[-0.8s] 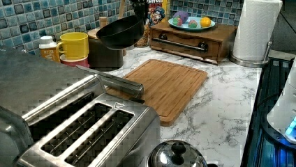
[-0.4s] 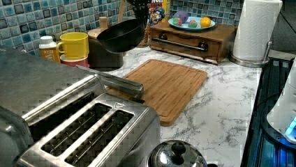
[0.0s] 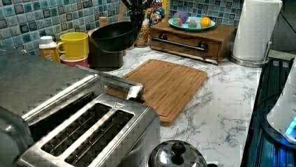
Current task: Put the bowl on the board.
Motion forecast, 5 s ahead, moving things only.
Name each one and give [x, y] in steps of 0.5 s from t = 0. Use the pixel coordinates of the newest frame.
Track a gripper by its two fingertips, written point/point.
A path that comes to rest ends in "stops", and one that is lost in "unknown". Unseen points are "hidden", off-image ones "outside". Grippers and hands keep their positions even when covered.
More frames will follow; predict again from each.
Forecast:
black bowl: [114, 37] [142, 51] [164, 61] [173, 64] stops
black robot gripper: [135, 30]/[138, 30] [160, 45]/[162, 45] [182, 55]/[184, 55] [189, 59]/[194, 59] [184, 61]/[197, 59] [184, 61]/[198, 59] [184, 62]/[198, 59] [183, 62]/[197, 61] stops

